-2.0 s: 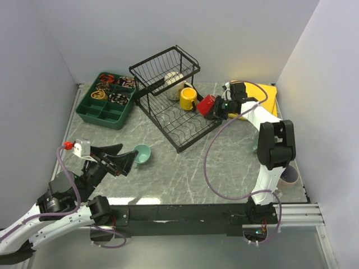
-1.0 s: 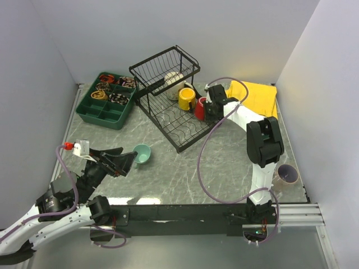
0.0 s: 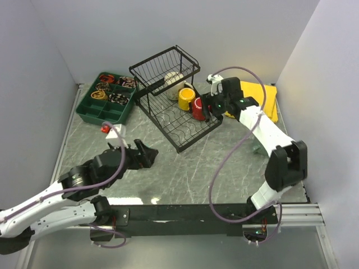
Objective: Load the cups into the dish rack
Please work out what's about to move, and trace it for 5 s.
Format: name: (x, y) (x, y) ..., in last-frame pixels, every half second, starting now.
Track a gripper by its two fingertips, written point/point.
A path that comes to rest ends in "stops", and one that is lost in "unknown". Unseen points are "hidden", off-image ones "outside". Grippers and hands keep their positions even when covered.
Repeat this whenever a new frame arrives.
large speckled green mug: (265, 143) (265, 143) (265, 143) (265, 143) (265, 143) (265, 143) (265, 143) (264, 142) (256, 142) (241, 128) (225, 107)
robot's left gripper: (138, 151)/(156, 150) (133, 148)/(149, 143) (139, 154)/(153, 151) (146, 157)/(158, 156) (153, 160)/(163, 159) (154, 162)/(164, 161) (157, 160)/(164, 158) (159, 159)/(164, 156) (166, 163)/(171, 158) (185, 160)/(188, 153) (205, 144)/(204, 139)
robot's right gripper: (202, 114)/(214, 108) (218, 127)/(233, 113) (254, 149)/(275, 140) (254, 148)/(272, 143) (266, 131)/(285, 132) (269, 137)/(284, 138) (267, 140)/(278, 141) (268, 139)/(275, 140) (263, 144)/(265, 144) (241, 128)/(243, 127) (228, 95)/(230, 94)

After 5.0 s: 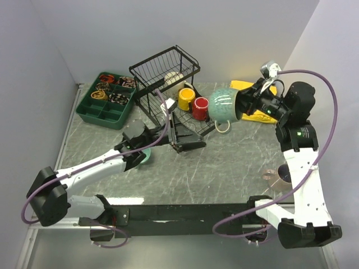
large speckled green mug: (225, 107) (213, 116) (215, 110) (216, 107) (215, 107) (202, 101) (185, 101) (176, 109) (174, 117) (182, 125) (186, 129)
robot's left gripper: (205, 144)/(204, 139) (220, 138)/(217, 131) (224, 135)/(221, 130) (223, 132)/(221, 128) (218, 133)/(218, 132) (207, 129)/(207, 127) (190, 122)/(190, 121) (181, 130)/(183, 128) (174, 134)/(177, 133) (177, 134)/(180, 135) (178, 135)/(181, 136)
robot's right gripper: (228, 95)/(230, 94) (215, 104)/(217, 103) (217, 96)/(219, 94) (222, 94)/(224, 92) (218, 100)/(224, 95) (209, 118)/(222, 99) (211, 130)/(223, 109) (219, 136)/(235, 119) (221, 141)/(237, 128) (226, 140)/(242, 129) (226, 141)/(243, 129)

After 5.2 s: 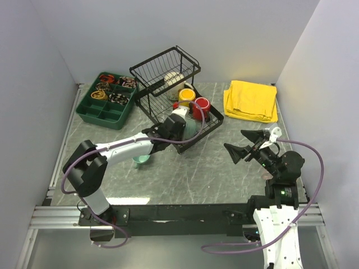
large speckled green mug: (187, 129) (186, 128) (185, 128) (185, 128) (185, 127) (185, 127) (183, 128) (179, 129) (179, 129) (177, 128) (171, 121)
robot's left gripper: (178, 136)/(182, 137) (176, 138)/(179, 140) (173, 136)/(181, 140) (170, 137)/(180, 140) (165, 128)/(177, 133) (132, 136)/(150, 139) (122, 150)/(139, 150) (121, 152)/(139, 151) stops
robot's right gripper: (225, 142)/(240, 130) (223, 145)/(237, 132) (222, 146)/(236, 133) (221, 146)/(235, 134) (211, 141)/(221, 131) (195, 122)/(197, 120) (190, 123)/(192, 122) (179, 136)/(180, 135) (179, 140)/(189, 127) (177, 137)/(188, 131) (177, 126)/(184, 123)

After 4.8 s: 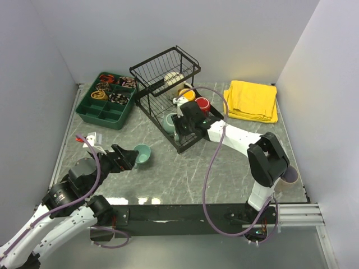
large speckled green mug: (173, 124) (167, 117) (167, 117) (166, 112) (164, 107) (162, 105) (161, 104) stops
robot's left gripper: (120, 152)/(137, 151) (119, 152)/(137, 151) (120, 151)/(137, 149) (123, 151)/(140, 149) (123, 152)/(140, 149) (123, 152)/(140, 149) (123, 152)/(139, 149) (123, 153)/(139, 150) (127, 155)/(143, 151) (127, 155)/(143, 148) (132, 155)/(148, 151)
robot's right gripper: (177, 131)/(184, 128) (176, 118)/(183, 114) (174, 118)/(181, 112) (179, 130)/(181, 128) (177, 115)/(179, 114) (177, 115)/(181, 112) (177, 117)/(177, 116) (174, 109)/(174, 109) (181, 112)/(181, 111) (199, 130)/(209, 112) (226, 138)/(244, 126)

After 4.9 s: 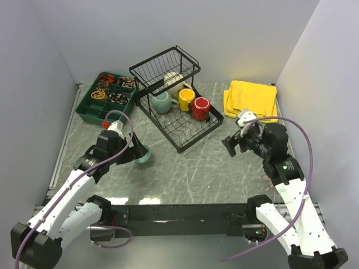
iridescent pink mug: (283, 178) (283, 178) (283, 178) (278, 175) (258, 142) (230, 119) (211, 119) (203, 114) (201, 113) (201, 116) (188, 111)
robot's left gripper: (131, 156)/(147, 151) (145, 156)/(159, 155) (152, 161)/(165, 162) (154, 166)/(165, 165) (172, 158)/(178, 153) (194, 130)/(189, 125) (206, 137)/(200, 132) (205, 136)/(200, 132) (202, 138)/(198, 135) (201, 140)/(200, 139) (185, 130)/(185, 130)
robot's right gripper: (222, 140)/(238, 126) (275, 145)/(299, 142) (289, 169)/(310, 167) (286, 174)/(291, 174) (264, 143)/(265, 142) (240, 102)/(242, 99) (215, 108)/(217, 105) (211, 100)/(213, 98) (211, 104)/(213, 102) (211, 107)/(213, 105) (203, 130)/(219, 108)

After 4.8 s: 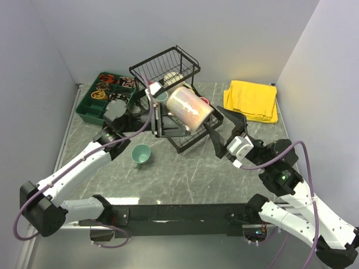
iridescent pink mug: (189, 109) (187, 113) (185, 116) (186, 116) (188, 115) (183, 115) (176, 113) stops
robot's left gripper: (189, 133)/(189, 133) (182, 130)/(183, 130) (178, 131)/(181, 132) (178, 135)/(181, 135) (180, 126)/(183, 127) (174, 123)/(177, 125) (166, 120)/(174, 124) (166, 113)/(179, 119) (145, 119)/(164, 127) (126, 152)/(143, 147) (129, 156)/(137, 152)
robot's right gripper: (204, 123)/(216, 106) (211, 133)/(228, 112) (227, 130)/(249, 115) (228, 137)/(249, 125) (228, 142)/(248, 130) (226, 145)/(246, 133) (226, 145)/(245, 133) (223, 150)/(241, 136) (220, 156)/(233, 139) (217, 169)/(225, 154) (219, 163)/(228, 147)

